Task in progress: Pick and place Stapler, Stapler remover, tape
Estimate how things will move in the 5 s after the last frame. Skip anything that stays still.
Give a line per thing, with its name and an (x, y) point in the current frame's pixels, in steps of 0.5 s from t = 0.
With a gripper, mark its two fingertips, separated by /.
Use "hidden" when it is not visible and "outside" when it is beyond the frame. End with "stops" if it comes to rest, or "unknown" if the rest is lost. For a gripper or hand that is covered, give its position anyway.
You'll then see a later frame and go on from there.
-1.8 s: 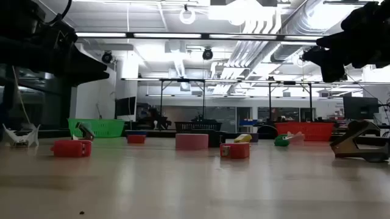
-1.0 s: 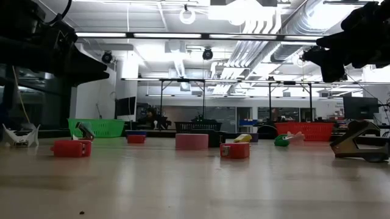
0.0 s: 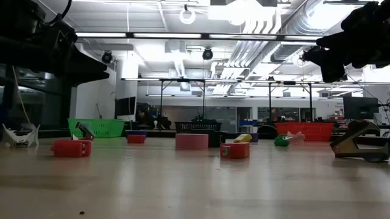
robot's left gripper: (108, 77)/(106, 70) (109, 77)/(106, 70) (110, 72)/(108, 63) (110, 72)/(108, 63) (110, 72)/(109, 63) (105, 84)/(106, 74) (73, 82)/(73, 70) (15, 90)/(18, 80) outside outside outside

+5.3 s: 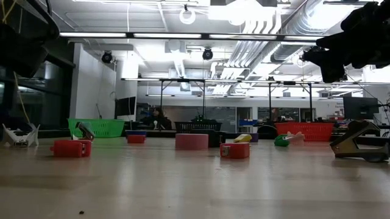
yellow tape roll: hidden hidden hidden (48, 85) (119, 70) (115, 89) (112, 99) (110, 106) (109, 114) (109, 115) hidden
robot's left gripper: outside outside outside (56, 84)/(56, 84) (116, 67)/(116, 67) (106, 85)/(107, 86) (111, 95)/(112, 95) (104, 98)/(105, 99) (104, 108)/(105, 109) (102, 109)/(106, 112) (101, 108)/(109, 113)

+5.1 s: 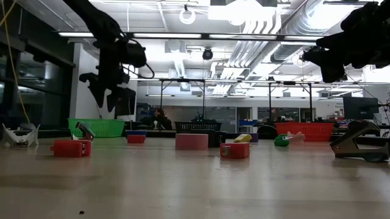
robot's left gripper: (101, 106)/(109, 111) (90, 94)/(97, 96) (82, 85)/(75, 83) (71, 82)/(55, 79) (56, 99)/(16, 93) (48, 119)/(1, 115) (48, 134)/(1, 133) (33, 143)/outside (42, 142)/(0, 143) (52, 141)/outside (56, 141)/(4, 141)

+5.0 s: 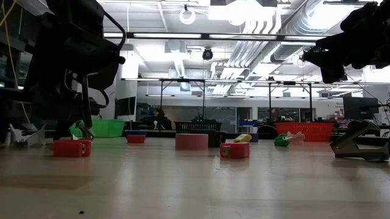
white staple remover: (27, 136) (34, 136) (38, 136) (38, 136) (38, 136) (38, 136) (39, 136) (73, 120) (159, 81) (193, 82) (191, 94)
robot's left gripper: (56, 141)/(4, 141) (64, 130)/(15, 131) (65, 130)/(11, 130) (64, 139)/(13, 136) (60, 146)/(13, 142) (54, 147)/(23, 144) (48, 148)/(33, 148) (69, 129)/(55, 133) (167, 85)/(164, 90) (189, 88)/(193, 90) (188, 100)/(192, 100)

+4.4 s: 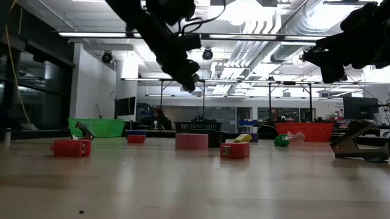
white staple remover: (193, 80) (191, 92) (189, 104) (190, 110) (190, 115) hidden hidden hidden hidden hidden hidden
blue tape roll: (136, 134) (136, 134) (136, 134) (136, 134) (136, 134) (136, 134) (136, 134) (136, 134) (136, 134) (134, 127) (130, 116)
robot's left gripper: (189, 86)/(193, 88) (187, 95)/(191, 94) (188, 109)/(192, 109) (189, 113)/(195, 113) (187, 113)/(197, 113) (179, 106)/(189, 106) (149, 112)/(157, 114) (135, 126)/(144, 128) (134, 132)/(143, 134) (134, 138)/(138, 138) (137, 122)/(138, 122)

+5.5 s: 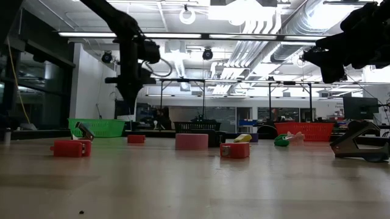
blue tape roll: (126, 105) (120, 107) (114, 109) (108, 110) (102, 112) hidden hidden hidden hidden hidden hidden
robot's left gripper: (129, 107)/(130, 107) (121, 111)/(123, 111) (118, 110)/(119, 111) (110, 109)/(112, 109) (107, 116)/(110, 117) (106, 115)/(112, 118) (106, 115)/(112, 118) (115, 103)/(121, 105) (120, 104)/(123, 105) (111, 101)/(116, 103) (85, 112)/(92, 117)

